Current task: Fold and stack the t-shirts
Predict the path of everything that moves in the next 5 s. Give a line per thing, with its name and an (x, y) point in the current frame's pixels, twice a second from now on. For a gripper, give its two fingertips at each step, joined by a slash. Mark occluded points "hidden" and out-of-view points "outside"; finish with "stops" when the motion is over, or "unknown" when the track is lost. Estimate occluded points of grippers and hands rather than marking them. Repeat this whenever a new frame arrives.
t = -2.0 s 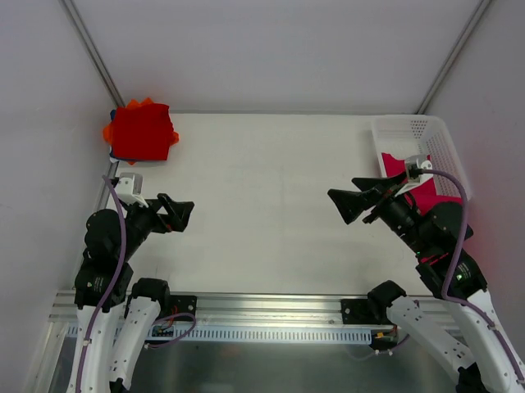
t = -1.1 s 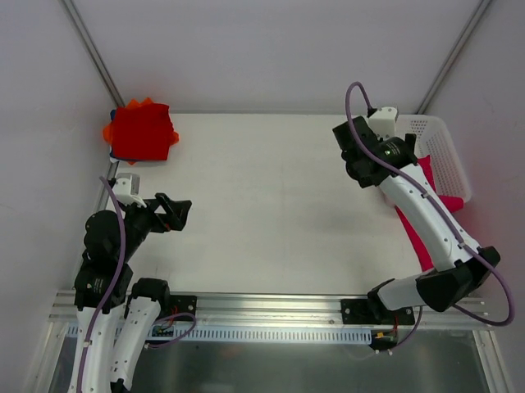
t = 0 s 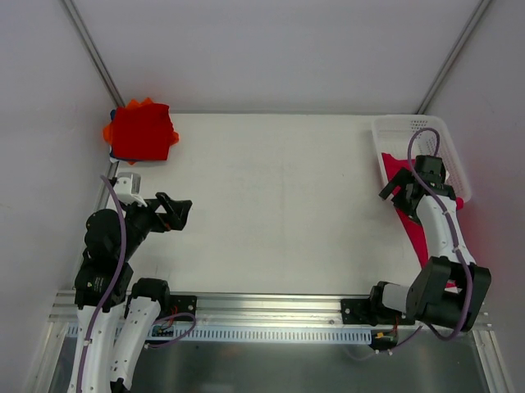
crimson t-shirt: (427, 214) (427, 210) (428, 216) (427, 219) (424, 207) (362, 190) (219, 173) (297, 185) (327, 178) stops
robot's right gripper: (386, 199)/(410, 217) (404, 191)/(429, 208) (411, 200)/(418, 206) (415, 204)/(415, 204) (438, 168)/(438, 168) (384, 144)/(384, 144) (199, 138)/(199, 138) (335, 147)/(364, 155) (308, 187)/(336, 189) (290, 222)/(317, 222) (283, 200)/(310, 202)

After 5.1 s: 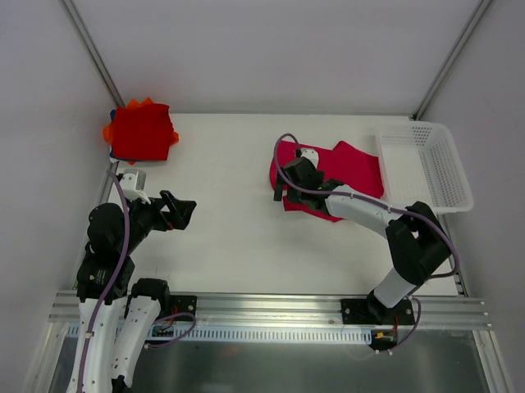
crimson t-shirt: (327, 178) (327, 178) (325, 178) (295, 185) (283, 209) (301, 243) (308, 251) stops
robot's left gripper: (167, 199)/(194, 200) (167, 198)/(194, 200) (167, 198)/(195, 200) (168, 199)/(195, 201) (168, 199)/(195, 201) (168, 199)/(195, 201) (199, 203)/(221, 206) (245, 250)/(268, 262) (241, 247)/(264, 259) (249, 239)/(271, 251) (250, 247)/(263, 254)
robot's right gripper: (278, 193)/(305, 195) (276, 202)/(299, 203) (287, 202)/(287, 202) (272, 182)/(272, 182) (312, 146)/(312, 146) (371, 208)/(371, 208) (371, 213)/(371, 213) (374, 217)/(374, 217) (373, 222)/(373, 222) (369, 223)/(369, 223) (367, 224)/(367, 224)

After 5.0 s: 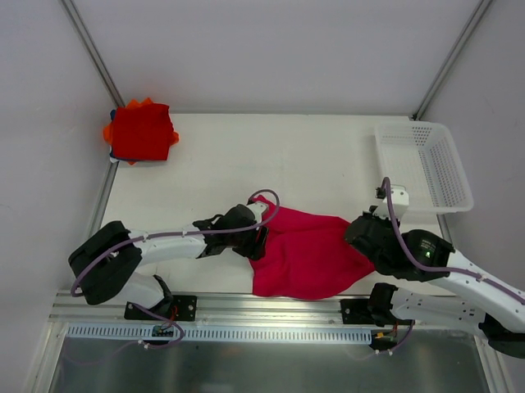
crimson t-shirt: (308, 251) (308, 251) (308, 251) (308, 251) (305, 255) (300, 257) (292, 259) (291, 260) (291, 260) (290, 261) (287, 277)
robot's left gripper: (251, 246)/(264, 253) (244, 252)/(255, 258) (245, 252)/(257, 258) (251, 250)/(260, 255) (256, 253)/(257, 254) (251, 245)/(252, 246) (243, 250)/(246, 252) (243, 252)/(244, 252) (242, 254)/(243, 254) (268, 265)/(269, 266) (277, 346)/(276, 346)
robot's right gripper: (367, 223)/(367, 223) (366, 224)/(366, 224) (365, 224)/(365, 224) (365, 226)/(365, 226) (364, 226)/(368, 227) (349, 224)/(383, 229) (345, 225)/(379, 229) (345, 225)/(379, 229) (346, 227)/(380, 231) (345, 226)/(379, 230) (329, 218)/(363, 217)

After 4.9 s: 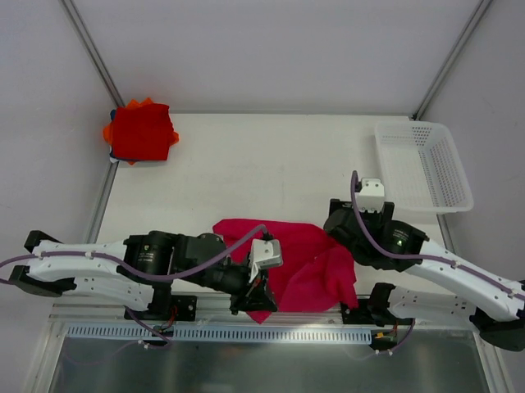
crimson t-shirt: (289, 265) (286, 285) (285, 290) (285, 291) (285, 291) (283, 290) stops
robot's left gripper: (278, 308)/(278, 309) outside (269, 368)/(269, 368) (271, 359)/(271, 359) (270, 353)/(270, 354) (271, 351)/(271, 352) (270, 349)/(270, 350) (268, 347)/(268, 348) (266, 346)/(266, 347) (266, 345)/(266, 346) (265, 342)/(265, 343)
robot's right gripper: (337, 218)/(371, 220) (290, 211)/(322, 206) (221, 251)/(245, 238) (219, 250)/(243, 239) (219, 250)/(238, 241) (223, 247)/(229, 244) (219, 237)/(228, 233) (209, 244)/(227, 236) (209, 248)/(224, 241) (216, 244)/(217, 244) (218, 243)/(218, 243)

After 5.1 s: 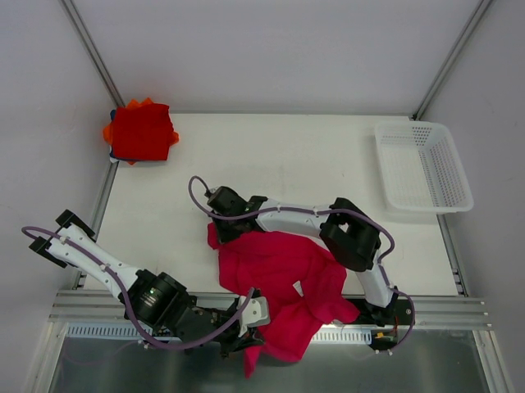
crimson t-shirt: (282, 287) (283, 277) (341, 242) (312, 236) (290, 233) (326, 245) (287, 211) (289, 213) (287, 211) stops
robot's left gripper: (265, 341)/(265, 342) (264, 331)/(264, 332) (261, 279)/(261, 280) (189, 190)/(189, 190) (162, 186)/(163, 186) (286, 217)/(287, 218) (176, 140)/(188, 140) (214, 177)/(243, 183) (208, 249)/(234, 253) (225, 245)/(246, 247) (240, 244)/(240, 244)
robot's right gripper: (219, 241)/(219, 241) (267, 180)/(267, 180) (415, 170)/(415, 170) (457, 184)/(457, 184) (439, 187)/(439, 187) (419, 189)/(419, 189) (408, 185)/(408, 185) (402, 190)/(402, 190) (396, 191)/(396, 191) (392, 194)/(392, 194) (390, 194)/(390, 194)

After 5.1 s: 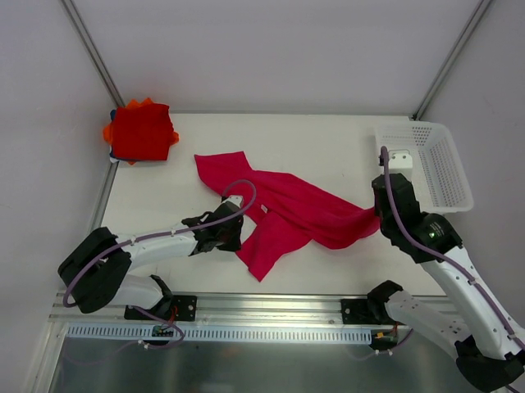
crimson t-shirt: (284, 210) (285, 210) (291, 210) (320, 240) (359, 266) (357, 267) (355, 268) (355, 268) (354, 267) (331, 260) (289, 250)
robot's left gripper: (240, 244)/(240, 244) (236, 239)/(237, 239) (206, 192)/(206, 192) (136, 202)/(137, 203) (239, 233)/(255, 250) (298, 293)/(308, 316) (313, 299)/(323, 321) (311, 304)/(321, 322) (315, 310)/(315, 310) (275, 243)/(276, 244) (168, 198)/(169, 198)
robot's right gripper: (390, 194)/(390, 194) (390, 194)/(390, 194) (404, 196)/(404, 196) (440, 220)/(440, 220) (425, 219)/(425, 219) (405, 212)/(405, 212) (403, 216)/(403, 216) (402, 217)/(402, 217) (399, 217)/(399, 217) (400, 217)/(400, 217) (419, 236)/(419, 236)

